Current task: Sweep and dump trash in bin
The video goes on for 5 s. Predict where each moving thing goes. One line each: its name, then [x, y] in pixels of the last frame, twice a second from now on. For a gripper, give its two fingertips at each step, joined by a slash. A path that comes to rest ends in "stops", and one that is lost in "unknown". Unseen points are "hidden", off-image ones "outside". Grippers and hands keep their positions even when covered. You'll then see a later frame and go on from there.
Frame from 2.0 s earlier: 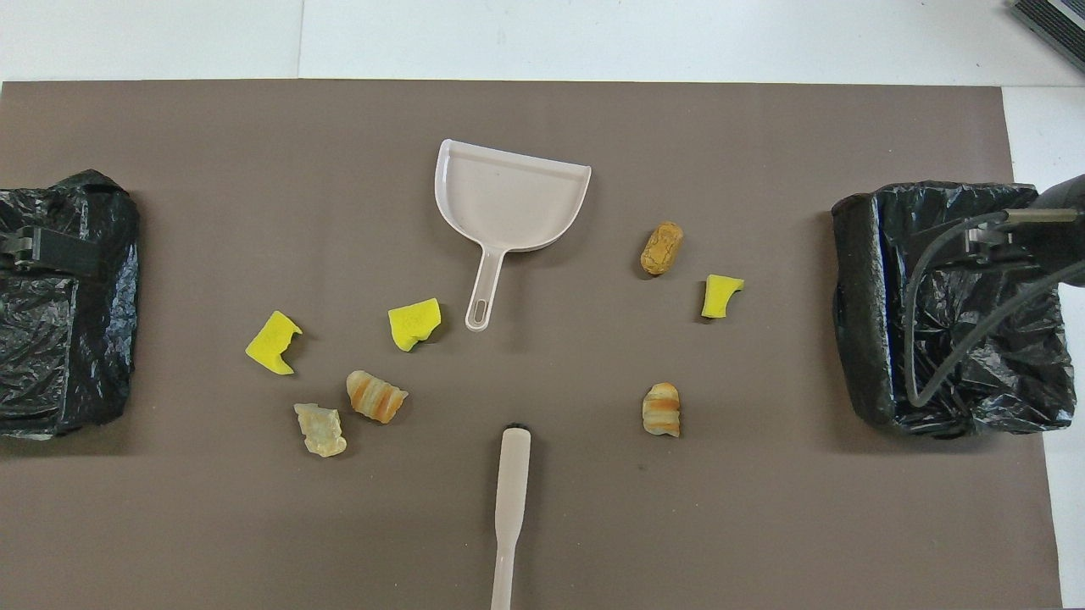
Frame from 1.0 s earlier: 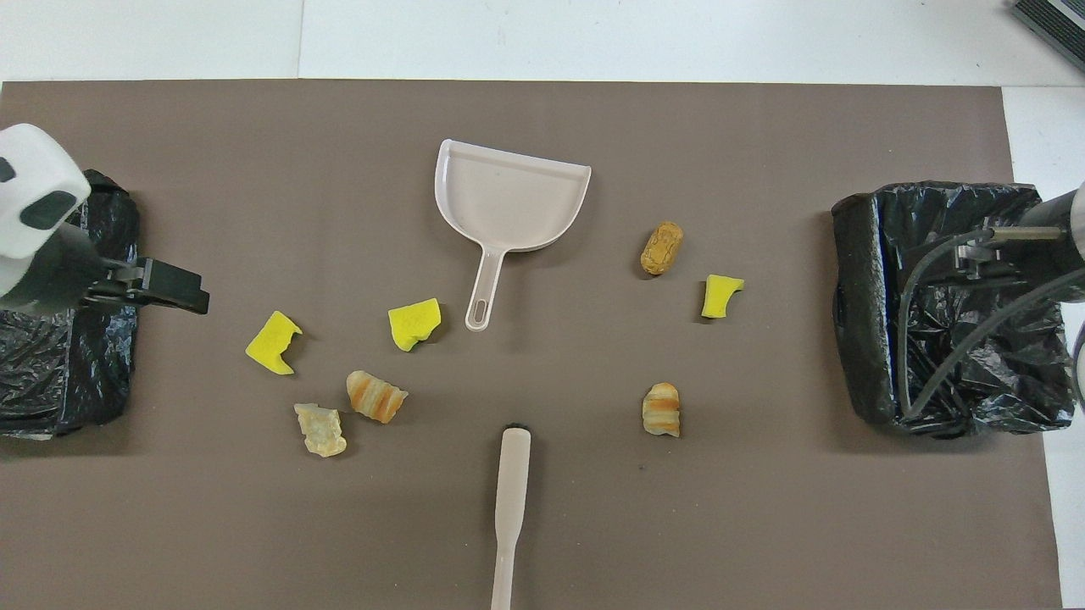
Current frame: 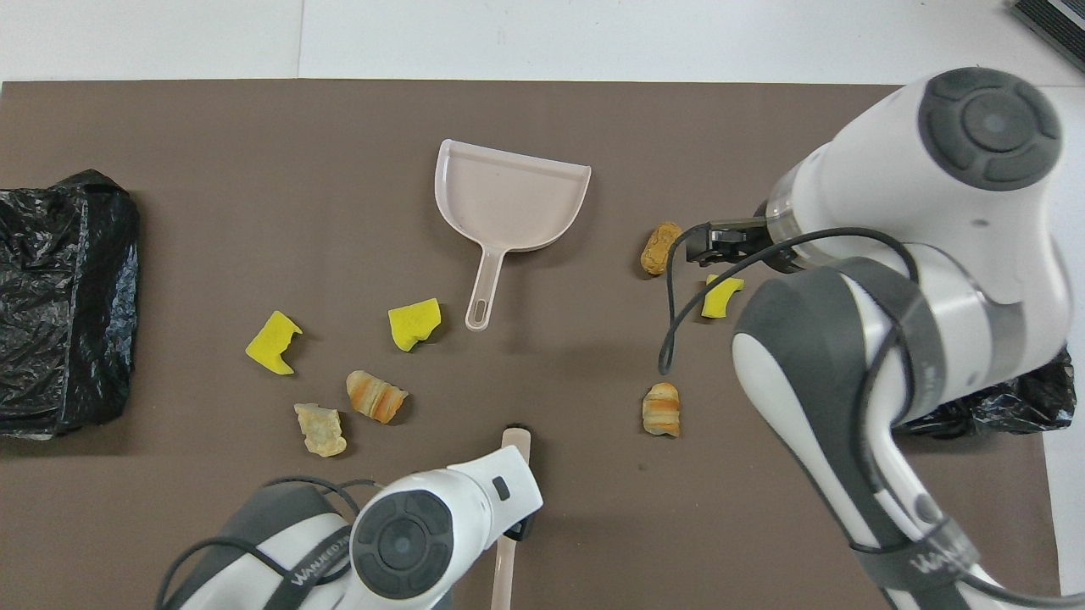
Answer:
beige dustpan: [507, 208] [507, 208] [507, 208] [507, 208] [507, 208] [502, 206] [487, 199] [496, 201] [518, 228] [535, 249] [550, 255]
beige hand brush: [509, 529] [510, 529] [513, 530] [484, 526] [415, 515] [355, 492] [252, 434] [194, 398] [205, 384] [258, 381] [269, 381]
yellow sponge piece: [273, 342] [273, 342] [273, 342] [273, 342] [273, 342] [273, 342] [273, 342] [273, 342] [273, 342] [299, 333] [306, 331]
robot's left gripper: [510, 507]/[446, 485] [541, 573]/[479, 553] [526, 571]/[496, 561] [485, 559]/[467, 555] [418, 575]/[398, 572] [327, 543]/[305, 541] [252, 475]/[231, 474] [181, 428]/[160, 428] [213, 412]/[194, 413] [270, 410]/[251, 412] [284, 408]/[265, 410]
robot's right gripper: [783, 256]/[703, 256] [648, 272]/[580, 274] [582, 255]/[519, 260] [514, 272]/[454, 278] [501, 280]/[446, 286] [494, 283]/[460, 283] [495, 275]/[473, 275] [543, 275]/[521, 280] [590, 291]/[573, 306] [620, 271]/[611, 292] [647, 253]/[645, 276]

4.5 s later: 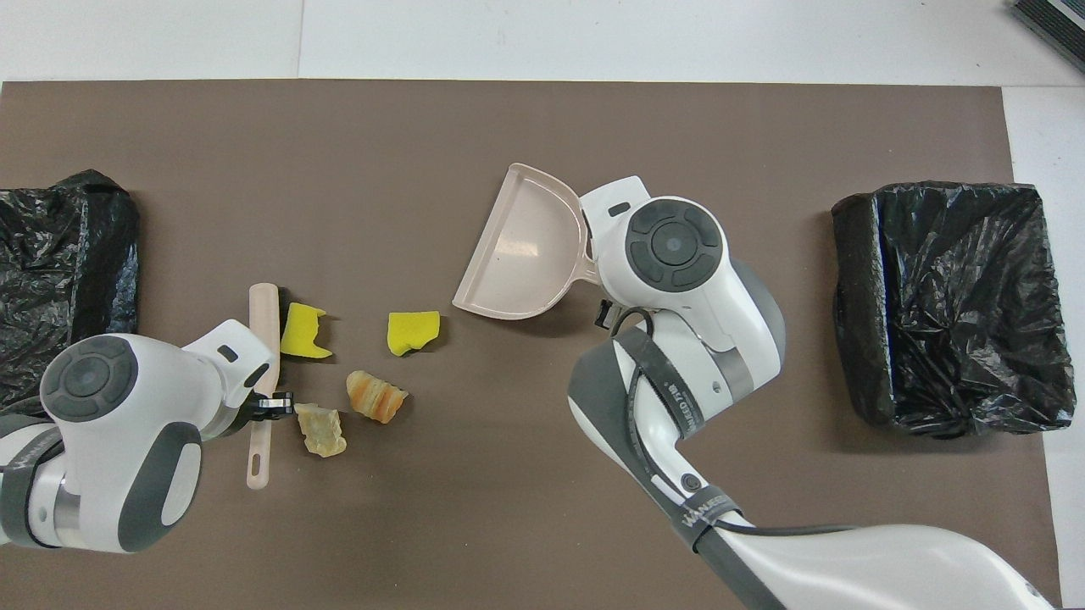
beige dustpan: [536, 251] [551, 256] [553, 262] [549, 298] [516, 291] [517, 288] [517, 287] [540, 320] [533, 338] [520, 349] [521, 349]
beige hand brush: [263, 381] [269, 381] [273, 381] [358, 390] [422, 378] [482, 360] [468, 365] [346, 456] [311, 491] [351, 482] [380, 463]
yellow sponge piece: [302, 332] [307, 330] [310, 329] [390, 333] [452, 319] [505, 302] [492, 303] [514, 340] [508, 358] [493, 366] [495, 366]
yellow sponge piece: [412, 330] [412, 330] [412, 330] [430, 321] [482, 295] [537, 283] [533, 281] [555, 307] [548, 324] [537, 339] [538, 338]
pale crumpled food scrap: [320, 429] [320, 429] [320, 429] [320, 429] hidden hidden hidden hidden [320, 429] [362, 411] [395, 398]
orange-striped bread piece: [376, 396] [376, 396] [376, 396] [393, 400] [419, 408] hidden hidden [419, 410] [419, 410] [420, 410] [435, 406]
robot's left gripper: [274, 409]/[255, 411] [285, 408]/[267, 411] [335, 417]/[317, 418] [385, 413]/[368, 416] [458, 404]/[440, 406] [496, 386]/[479, 391] [425, 401]/[408, 410] [355, 463]/[338, 475] [335, 514]/[318, 527] [375, 504]/[357, 512] [455, 450]/[438, 457]
robot's right gripper: [625, 268]/[617, 288] [647, 254]/[645, 277] [651, 267]/[653, 290] [623, 274]/[624, 296] [605, 278]/[604, 300] [607, 275]/[606, 297] [613, 271]/[613, 292] [632, 287]/[636, 309] [623, 307]/[627, 329] [612, 330]/[612, 352] [613, 329]/[613, 351]

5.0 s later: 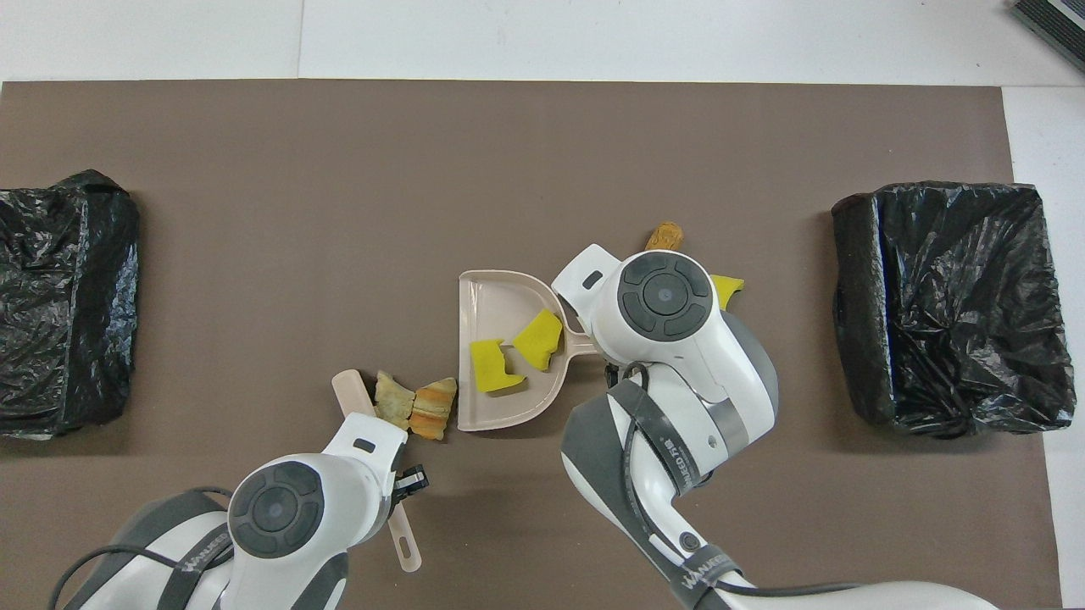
beige dustpan: [520, 349] [524, 346] [537, 329] [534, 321] [566, 297] [750, 272] [957, 275] [1002, 289] [1005, 312] [1004, 313] [1010, 301]
beige hand brush: [376, 466] [453, 413] [453, 402] [436, 387] [383, 354] [386, 364] [459, 479] [465, 502] [473, 492] stops
yellow sponge piece: [493, 366] [520, 356] [537, 336] [539, 329] [568, 304] [754, 282] [957, 287] [1003, 303] [1008, 324] [1000, 324] [948, 308]
yellow sponge piece: [537, 339] [546, 329] [552, 298] [551, 288] [579, 262] [752, 235] [958, 240] [1006, 255] [1010, 277] [1001, 277] [945, 262]
pale crumpled food scrap: [392, 400] [463, 354] [490, 335] [492, 327] [519, 303] [701, 283] [901, 283] [943, 298] [949, 321] [943, 324] [927, 347]
orange-striped bread piece: [432, 407] [492, 397] [510, 377] [509, 370] [536, 348] [721, 331] [916, 334] [961, 346] [969, 367] [963, 364] [901, 320]
robot's left gripper: [452, 453]/[435, 460] [493, 435]/[476, 440] [476, 426]/[459, 432] [416, 387]/[397, 392] [369, 364]/[350, 369] [430, 428]/[411, 430] [480, 517]/[461, 519] [480, 521]/[457, 525] [480, 464]/[417, 485] [430, 379]/[366, 408] [341, 313]/[271, 333]
robot's right gripper: [613, 329]/[613, 352] [620, 325]/[620, 347] [632, 318]/[630, 340] [656, 297]/[654, 320] [759, 260]/[759, 283] [951, 260]/[950, 285] outside outside outside outside outside

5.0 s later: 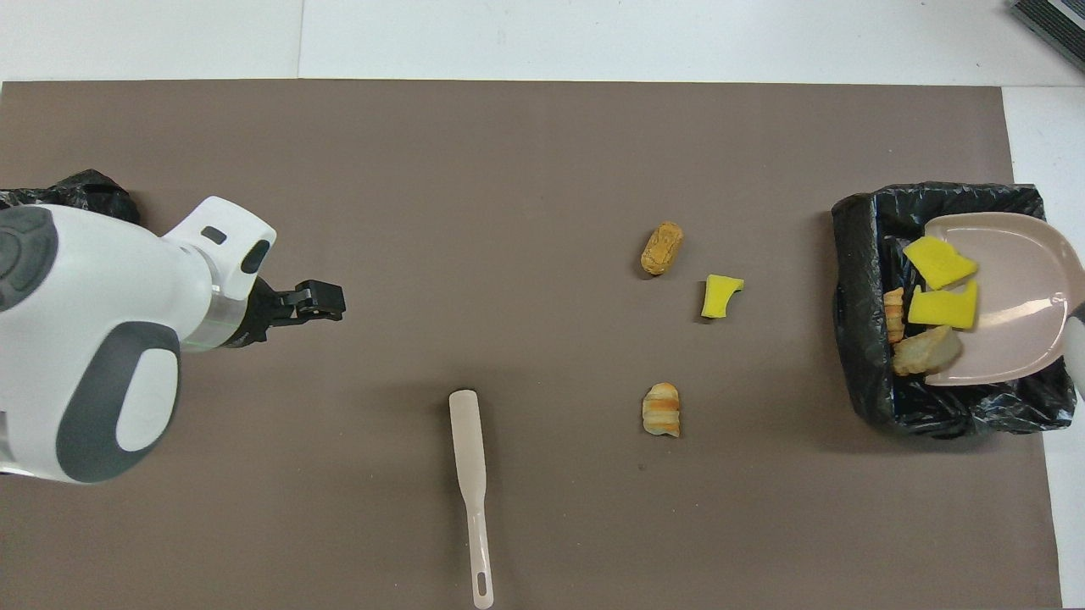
beige dustpan: [1010, 300] [1016, 301] [1032, 296] [1046, 288] [873, 242] [689, 206] [562, 204] [521, 211] [472, 233] [457, 243] [459, 244]
yellow sponge piece: [939, 261] [915, 267] [916, 271] [922, 275] hidden hidden [924, 276] stops
robot's left gripper: [331, 308]/[261, 328] [227, 302]/[150, 313] [168, 312]/[81, 317] [155, 314]/[66, 314] [150, 309]/[59, 310] [147, 309]/[55, 309] [147, 309]/[55, 309] [147, 309]/[55, 309] [147, 309]/[55, 309] [149, 300]/[57, 299] [189, 279]/[104, 273]
robot's right gripper: outside outside outside outside [977, 255]/[958, 282] [725, 267]/[701, 280] [580, 274]/[557, 278] [507, 289]/[485, 290] [465, 319]/[442, 319] [475, 320]/[445, 318] [517, 278]/[462, 271]

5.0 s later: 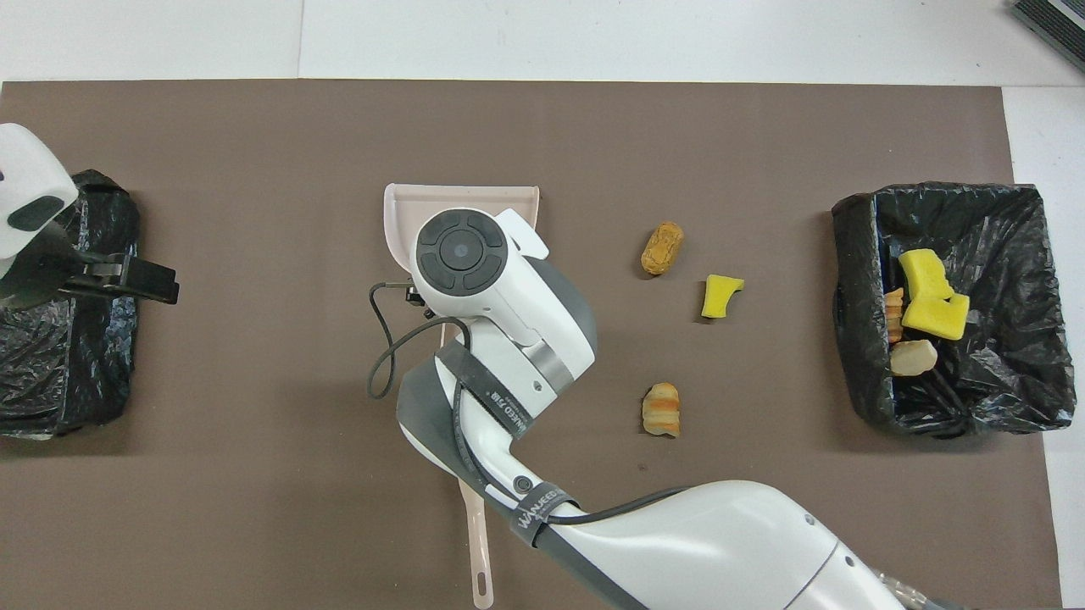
beige dustpan: [459, 244] [459, 244] [459, 244] [459, 244] [459, 244] [459, 244] [459, 244] [465, 243] [428, 213] [372, 188] [323, 195]
robot's left gripper: [197, 272]/[113, 266] [329, 253]/[258, 238] [452, 283]/[388, 270] [470, 319]/[408, 306] [483, 331]/[432, 322] [484, 335]/[440, 327] [473, 334]/[438, 329] [466, 336]/[445, 334] [428, 308]/[406, 307] [333, 276]/[311, 268] [235, 276]/[217, 261]
robot's right gripper: [527, 268]/[471, 259] [683, 190]/[608, 168] [877, 193]/[785, 176] [907, 289]/[815, 279] [898, 309]/[807, 304] [747, 370]/[659, 372] [635, 436]/[553, 445] [544, 497]/[472, 507] [520, 540]/[453, 548] [513, 555]/[462, 563] [495, 553]/[477, 556]

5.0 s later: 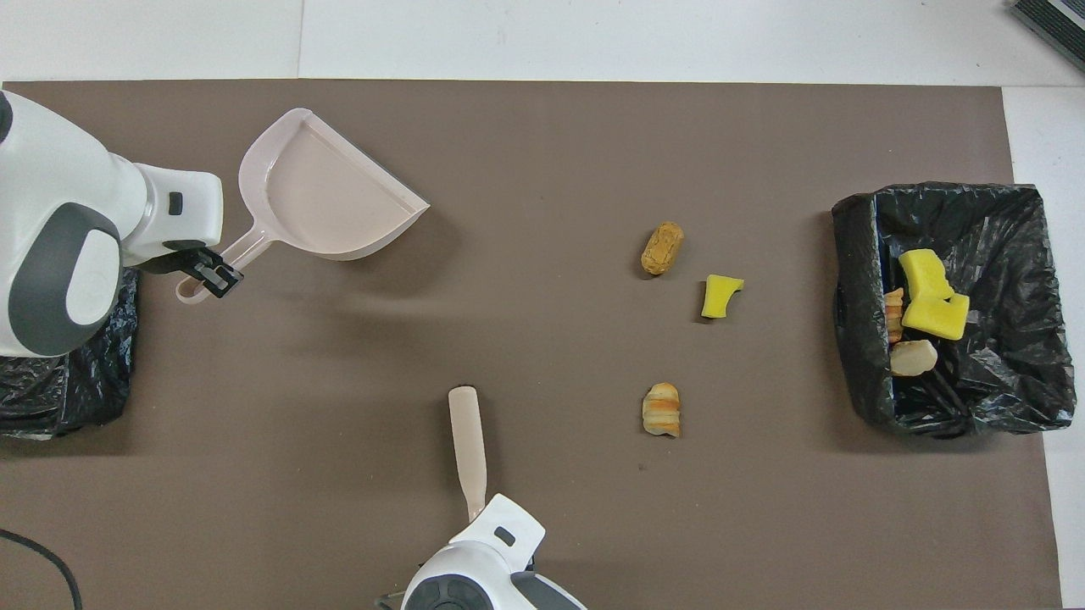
beige dustpan: [319, 197] [322, 239] [325, 279] [388, 315] [429, 339] [437, 336] [440, 335] [446, 348] [458, 364] [469, 356] [466, 342]
beige hand brush: [473, 490] [509, 432] [592, 467] [634, 475] [618, 441] [553, 441] [521, 443] [545, 446] [556, 434] [500, 405] [519, 398]
small orange-striped bread piece: [661, 410] [661, 410] [661, 410] [659, 402] [639, 372] [573, 372] [534, 376] [536, 377] [524, 373] [468, 346] [466, 332]
robot's left gripper: [228, 278]/[211, 262] [201, 292]/[192, 271] [201, 296]/[201, 273] [282, 322]/[285, 300] [320, 349]/[320, 327] [329, 349]/[328, 327] [331, 355]/[331, 333] [336, 372]/[336, 349] [344, 381]/[344, 359] [360, 374]/[359, 352] [353, 337]/[349, 316]
robot's right gripper: [494, 551]/[476, 554] [515, 498]/[496, 498] [586, 550]/[567, 541] [616, 549]/[600, 537] [594, 505]/[577, 497] [529, 521]/[510, 520] [549, 520]/[530, 520] [600, 522]/[581, 521] [557, 507]/[539, 505] [499, 476]/[481, 473] [602, 414]/[583, 410]

